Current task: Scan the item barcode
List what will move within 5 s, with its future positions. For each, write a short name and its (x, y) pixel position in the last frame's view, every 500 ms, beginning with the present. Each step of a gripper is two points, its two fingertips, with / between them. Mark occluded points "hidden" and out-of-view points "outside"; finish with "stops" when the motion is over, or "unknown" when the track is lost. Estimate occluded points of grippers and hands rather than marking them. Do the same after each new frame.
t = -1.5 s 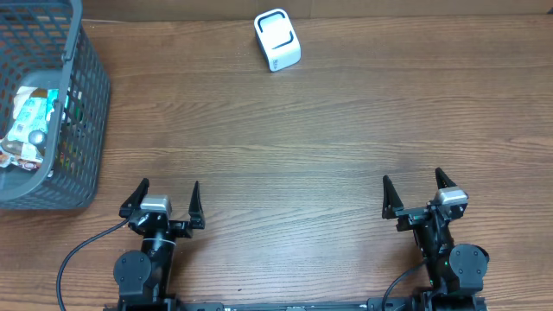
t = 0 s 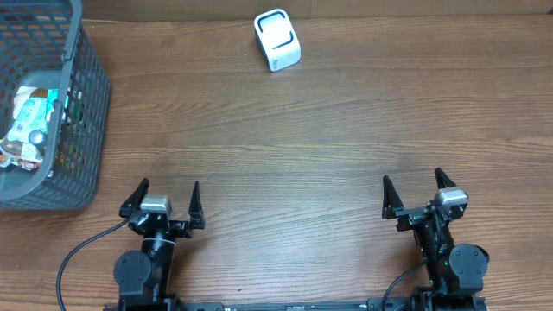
robot's left gripper: (149, 180)/(195, 183) (149, 180)/(195, 183) (149, 180)/(195, 183) (149, 180)/(195, 183) (149, 180)/(195, 183) (151, 178)/(198, 182) (141, 171)/(197, 191) (124, 178)/(187, 207) (124, 150)/(186, 178) (163, 106)/(210, 123) (187, 113)/(224, 114)

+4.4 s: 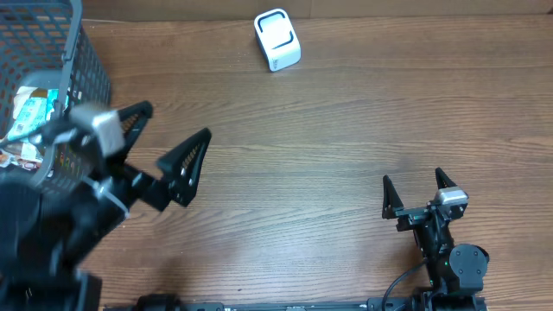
robot's left gripper: (154, 105)/(205, 128) (185, 113)/(222, 116) (208, 123)/(208, 123) (209, 130)/(209, 130) (180, 153)/(203, 148) (147, 166)/(193, 154) (139, 144)/(185, 132) (116, 125)/(166, 112) (112, 119)/(164, 112) (18, 49)/(83, 39) outside/(45, 89)

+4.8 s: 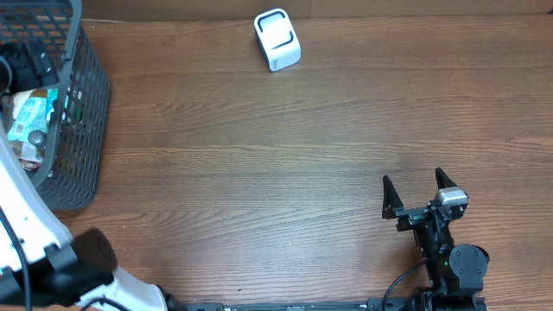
yellow bottle with silver cap: (47, 143) (47, 143) (47, 143) (42, 142) hidden (105, 30) (181, 48) (265, 109) (292, 136) (299, 145) (305, 154)
robot's left gripper: outside/(49, 65) outside/(39, 109) (27, 148)/(67, 136) (46, 143)/(56, 140) outside (27, 14)/(40, 7) (168, 31)/(181, 29) (260, 94)/(272, 96) (288, 119)/(300, 121) (301, 132)/(312, 134) (306, 137)/(317, 139)

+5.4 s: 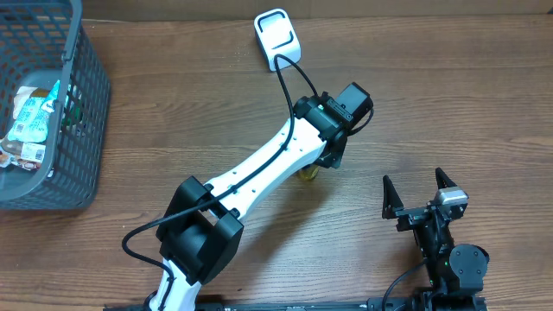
robot's left gripper: (310, 151)/(320, 154) (304, 151)/(328, 158) (307, 126)/(343, 138) (185, 13)/(236, 19) outside/(33, 12) outside outside/(36, 85) (32, 86)/(66, 84) (68, 95)/(81, 93) (63, 96)/(77, 94) (57, 101)/(74, 99)

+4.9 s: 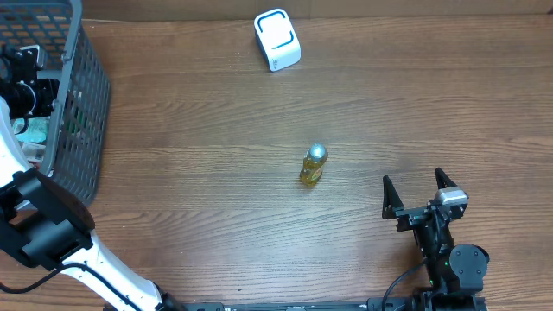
green Kleenex tissue pack: hidden hidden hidden (58, 102) (56, 98) (9, 41) (83, 48) (237, 117) (254, 160) (267, 187) (269, 188)
robot's left gripper: (58, 100)/(73, 98) (57, 111)/(78, 106) (46, 113)/(85, 104) (64, 131)/(95, 123) (56, 117)/(78, 112) outside/(18, 45) (81, 62)/(110, 59) (225, 124)/(247, 130) (251, 165)/(272, 172) (247, 176)/(286, 190) (252, 142)/(295, 158)

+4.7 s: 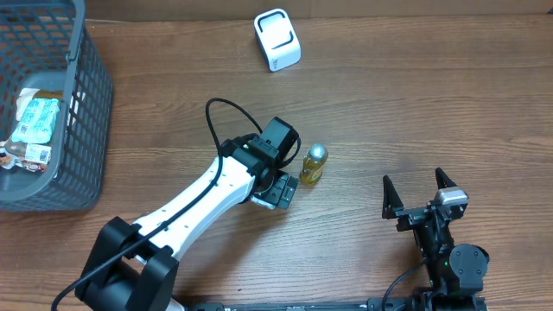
flat light teal packet: (36, 121) (36, 121) (36, 121) (36, 121) (36, 121) (36, 121) (36, 121) (36, 121) (38, 120) (38, 117) (27, 103)
brown and white snack bag: (35, 130) (35, 130) hidden (35, 130) (35, 130) (35, 130) (35, 130) (35, 130) (35, 130) (36, 129) (29, 118)
robot's left gripper: (245, 179)/(283, 194) (223, 109)/(272, 125) outside/(43, 42) outside outside/(22, 102) (7, 133)/(53, 122) outside/(45, 128) (1, 140)/(46, 127) (17, 140)/(60, 130) (29, 142)/(52, 137) (39, 138)/(43, 137)

